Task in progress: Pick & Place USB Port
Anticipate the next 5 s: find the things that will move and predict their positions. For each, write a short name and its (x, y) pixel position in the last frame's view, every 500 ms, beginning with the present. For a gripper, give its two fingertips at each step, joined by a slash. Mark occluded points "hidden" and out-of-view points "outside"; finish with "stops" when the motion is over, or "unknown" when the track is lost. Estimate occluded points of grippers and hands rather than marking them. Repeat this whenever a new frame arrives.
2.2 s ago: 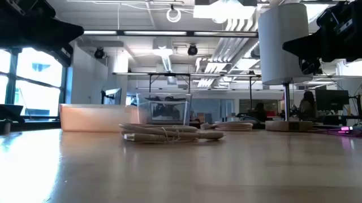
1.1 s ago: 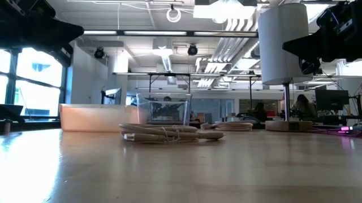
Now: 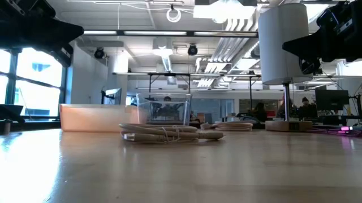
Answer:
robot's left gripper: (82, 34)/(82, 34) (82, 33)/(82, 33) (88, 42)/(88, 42) (87, 45)/(87, 45) (87, 45)/(87, 45) (83, 43)/(83, 43) stops
robot's right gripper: (283, 45)/(283, 45) (282, 46)/(282, 46) (282, 46)/(282, 46) (283, 39)/(283, 39) (285, 16)/(283, 18) (274, 27)/(272, 29) (312, 77)/(311, 75) (328, 100)/(327, 93) (326, 108)/(325, 101) (314, 110)/(317, 103) (325, 121)/(325, 112)

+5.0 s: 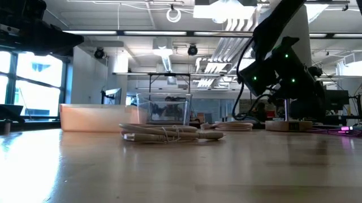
robot's left gripper: (81, 42)/(81, 42) (81, 42)/(81, 42) (79, 41)/(79, 41) (79, 41)/(79, 41) (77, 41)/(77, 41) (76, 40)/(76, 40) (76, 40)/(76, 40) (75, 40)/(75, 40) (74, 40)/(74, 40) (74, 49)/(74, 49) (74, 50)/(74, 50)
robot's right gripper: (326, 121)/(325, 112) (327, 125)/(328, 115) (336, 128)/(336, 119) (349, 138)/(348, 129) (350, 138)/(350, 134) (348, 137)/(348, 137) (328, 137)/(328, 137) (324, 117)/(324, 117) (324, 118)/(325, 112) (335, 122)/(338, 115) (344, 139)/(349, 133)

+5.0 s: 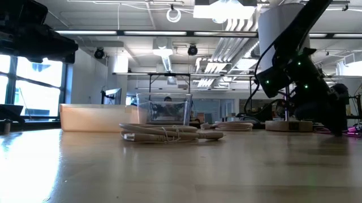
magenta coiled cable: (342, 131) (342, 131) (335, 131) (330, 130) (313, 127) (249, 105) (179, 48) (174, 31) (173, 26) (174, 25) (175, 23)
robot's left gripper: (74, 50)/(74, 50) (72, 49)/(72, 49) (70, 49)/(70, 49) (70, 49)/(70, 49) (70, 49)/(70, 49) (72, 50)/(72, 50) (72, 50)/(72, 50) (85, 21)/(80, 20) (101, 14)/(90, 5) outside outside
robot's right gripper: (343, 139)/(349, 133) (342, 141)/(350, 137) (341, 142)/(347, 139) (342, 141)/(342, 141) (340, 139)/(340, 139) (242, 111)/(242, 112) (176, 51)/(176, 52) (172, 33)/(171, 34) (169, 29)/(169, 30) (170, 21)/(170, 21) (173, 11)/(172, 12)

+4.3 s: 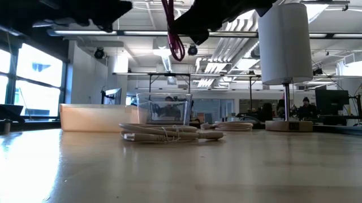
magenta coiled cable: (174, 27) (175, 24) (175, 21) (176, 21) (177, 28) (170, 42) (135, 69) (113, 86) hidden hidden hidden
robot's left gripper: (136, 2)/outside outside outside outside (178, 2)/outside (171, 19)/(171, 19) (133, 63)/(132, 63) (115, 84)/(115, 87) (119, 81)/(118, 84) (114, 63)/(110, 65) (103, 50)/(97, 50)
robot's right gripper: (169, 27)/(169, 27) (173, 12)/(172, 12) (172, 14)/(171, 14) (171, 16)/(171, 16) (173, 23)/(173, 23) (176, 33)/(174, 37) (192, 53)/(190, 54) (198, 59)/(194, 59) (208, 66)/(197, 71) (186, 96)/(179, 93) (183, 118)/(175, 114)

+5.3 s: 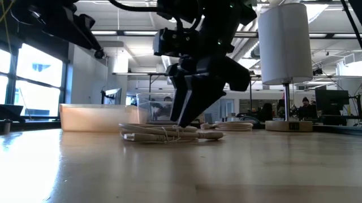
white tied USB cable: (167, 134) (171, 132) (175, 131) (171, 125) (167, 119) (163, 113) stops
robot's left gripper: (100, 47)/(92, 46) (95, 46)/(86, 45) (93, 49)/(84, 48) (92, 50)/(83, 49) (88, 55)/(78, 54) (87, 55)/(77, 54) (86, 56)/(76, 56) (88, 56)/(78, 56) (87, 56)/(78, 56) (86, 57)/(76, 58) (88, 57)/(79, 58)
robot's right gripper: (180, 126)/(172, 120) (178, 135)/(175, 129) (175, 138)/(175, 137) (144, 50)/(145, 49) (153, 59)/(155, 60) (153, 63)/(161, 65) (177, 60)/(181, 56) (216, 69)/(217, 65) (220, 80)/(225, 78) (239, 107)/(242, 103) (234, 117)/(238, 113)

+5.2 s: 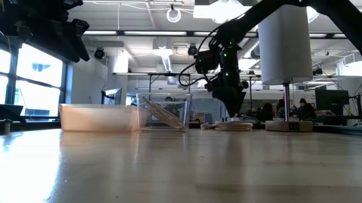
white coiled cable: (229, 126) (230, 126) (230, 108) (227, 62) (225, 16) (206, 1) hidden (177, 1) (171, 1) (167, 9) (166, 32)
robot's left gripper: (89, 57)/(80, 58) (90, 57)/(81, 58) (88, 63)/(78, 64) (101, 53)/(92, 53) outside/(108, 0) outside outside outside outside outside (149, 22)/(149, 23)
robot's right gripper: (233, 118)/(238, 114) (233, 127)/(238, 124) (241, 134)/(242, 133) (231, 107)/(231, 107) outside outside outside outside outside outside (204, 11)/(209, 13)

